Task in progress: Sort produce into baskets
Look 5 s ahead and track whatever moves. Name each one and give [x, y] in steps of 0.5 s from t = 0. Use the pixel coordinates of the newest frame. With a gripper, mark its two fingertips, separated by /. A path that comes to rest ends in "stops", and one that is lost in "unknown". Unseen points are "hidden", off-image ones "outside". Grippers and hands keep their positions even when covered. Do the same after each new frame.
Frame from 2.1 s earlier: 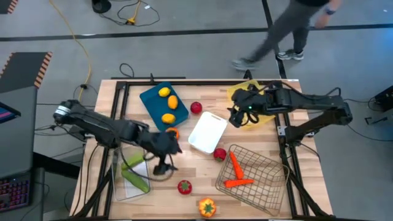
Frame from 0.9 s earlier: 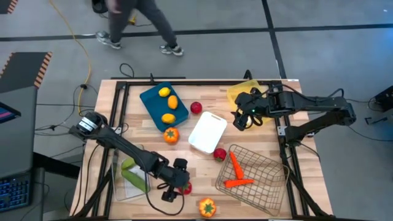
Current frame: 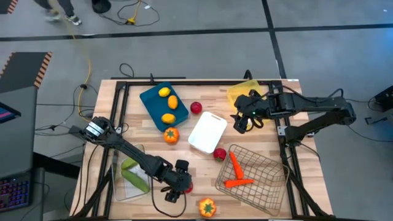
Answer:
red strawberry: [186, 187] [189, 177] [203, 136] [203, 137] [203, 139] [201, 140] [198, 140] stops
robot's left gripper: [189, 179]/[185, 193] [191, 171]/[188, 183] [204, 131]/[204, 142] [204, 129]/[204, 139] [203, 128]/[204, 142] [206, 112]/[208, 128] [197, 87]/[203, 100] [194, 85]/[200, 98] [194, 91]/[198, 104] [195, 97]/[198, 111] [196, 101]/[199, 113]

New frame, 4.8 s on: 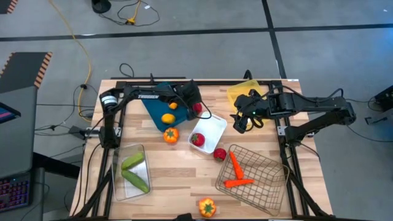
red strawberry: [196, 108] [198, 103] [201, 99] [207, 113] [207, 130] [204, 127] [206, 125] hidden hidden hidden hidden
robot's left gripper: [196, 100]/[198, 113] [196, 102]/[199, 112] [199, 97]/[201, 106] [209, 101]/[210, 111] [209, 127]/[208, 137] [205, 122]/[205, 133] [205, 121]/[205, 135] [211, 122]/[210, 138] [218, 132]/[216, 148] [223, 143]/[217, 158] [225, 148]/[218, 162]
robot's right gripper: [230, 115]/[236, 105] [230, 116]/[236, 105] [239, 117]/[244, 107] [237, 123]/[243, 114] [237, 125]/[242, 116] [236, 128]/[241, 118] [236, 128]/[241, 118] [236, 128]/[241, 118] [242, 122]/[246, 113] stops

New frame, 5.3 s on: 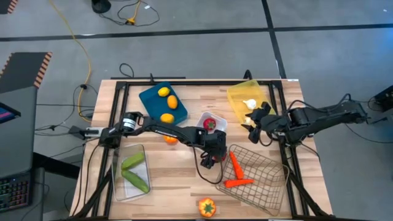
red strawberry: [220, 155] [220, 155] [220, 155] hidden hidden [210, 132] [208, 126] [208, 131] [212, 134] stops
robot's left gripper: [225, 147]/[219, 161] [224, 151]/[220, 159] [224, 150]/[220, 158] [226, 148]/[223, 156] [225, 141]/[222, 149] [209, 128]/[207, 136] [206, 119]/[205, 129] [203, 117]/[202, 129] [190, 118]/[193, 129] [190, 119]/[195, 129] [172, 115]/[180, 124]
robot's right gripper: [241, 125]/[246, 115] [243, 123]/[248, 113] [245, 127]/[247, 118] [246, 131]/[247, 121] stops

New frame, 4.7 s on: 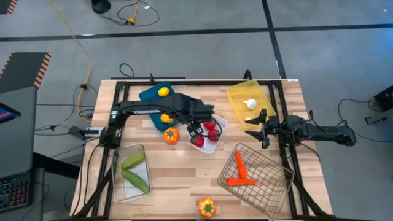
orange bell pepper: [171, 136] [171, 136] [171, 136] [171, 136] [171, 136] [170, 136] [173, 139] [177, 133] [189, 126] [204, 129] [207, 133]
robot's left gripper: [187, 113]/[193, 123] [166, 122]/[175, 129] [162, 132]/[175, 136] [163, 132]/[177, 135] [165, 134]/[178, 137] [166, 134]/[178, 136] [170, 138]/[179, 140] [176, 134]/[185, 135] [188, 125]/[196, 128] [203, 126]/[211, 133] [202, 125]/[211, 135]

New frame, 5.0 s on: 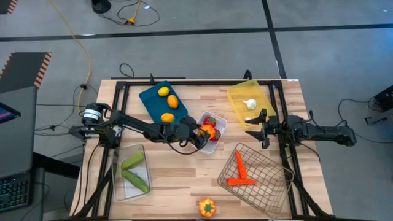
orange bell pepper: [207, 133] [209, 138] [209, 139] stops
robot's left gripper: [202, 125]/[211, 135] [208, 127]/[213, 141] [207, 154]/[204, 172] [208, 158]/[208, 179] [210, 169]/[216, 189] [206, 181]/[220, 192] [204, 188]/[218, 199] [205, 186]/[218, 197] [208, 182]/[220, 195] [206, 187]/[219, 199] [204, 190]/[219, 199]

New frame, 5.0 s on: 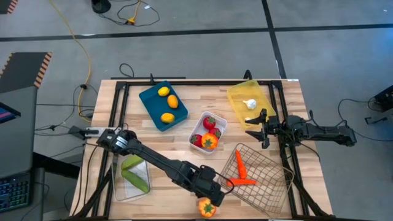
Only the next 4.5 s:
orange bell pepper: [207, 207] [207, 208] [207, 208] [210, 209] [212, 210] [212, 211] [211, 211] [211, 212] [211, 214] [212, 216]
robot's left gripper: [204, 190]/[219, 199] [202, 197]/[218, 204] [200, 201]/[216, 207] [205, 205]/[221, 211] [205, 206]/[221, 211] [206, 201]/[221, 207] [209, 196]/[218, 211] [212, 192]/[212, 210] [214, 198]/[211, 217] [217, 199]/[211, 218]

